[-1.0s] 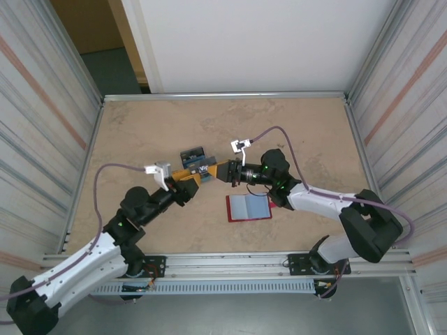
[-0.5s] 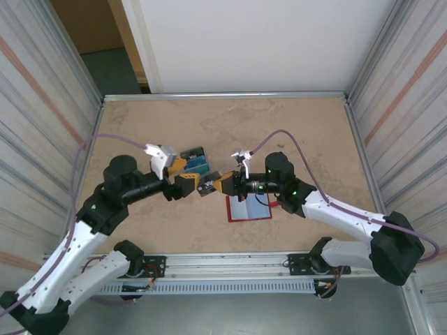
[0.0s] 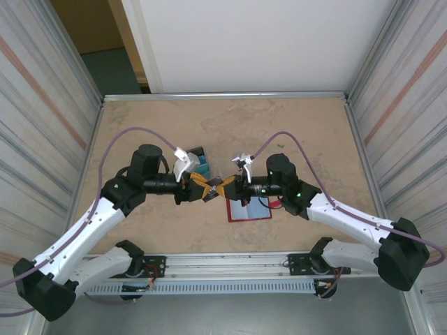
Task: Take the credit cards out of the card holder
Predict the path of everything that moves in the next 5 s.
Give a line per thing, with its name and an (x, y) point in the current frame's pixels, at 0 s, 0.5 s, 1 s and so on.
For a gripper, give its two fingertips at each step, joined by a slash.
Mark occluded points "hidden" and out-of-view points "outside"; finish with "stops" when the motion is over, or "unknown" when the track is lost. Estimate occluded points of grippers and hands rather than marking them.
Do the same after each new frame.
black credit card: (212, 189) (213, 185) (194, 153) (192, 148) (191, 147) (193, 151) stops
robot's left gripper: (208, 184)/(210, 189) (210, 182)/(210, 182) (193, 156)/(193, 156) (186, 144)/(186, 144) (190, 148)/(190, 148) (193, 148)/(193, 148) (192, 151)/(193, 152) (191, 145)/(193, 149) (170, 136)/(189, 155) (146, 154)/(171, 163) (134, 160)/(159, 164)
robot's right gripper: (217, 187)/(217, 187) (220, 187)/(227, 177) (247, 172)/(269, 164) (265, 163)/(289, 160) (266, 164)/(290, 162) (266, 165)/(290, 162) (267, 164)/(291, 162) (267, 165)/(291, 162) (281, 163)/(308, 163) (302, 170)/(330, 174) (309, 172)/(336, 178)

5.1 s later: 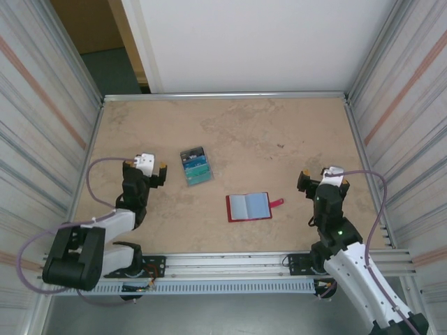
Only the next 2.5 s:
robot's right gripper: (310, 170)/(337, 177) (314, 165)/(339, 173) (313, 161)/(337, 168) (306, 157)/(328, 162) (299, 151)/(321, 153) (299, 152)/(321, 154)

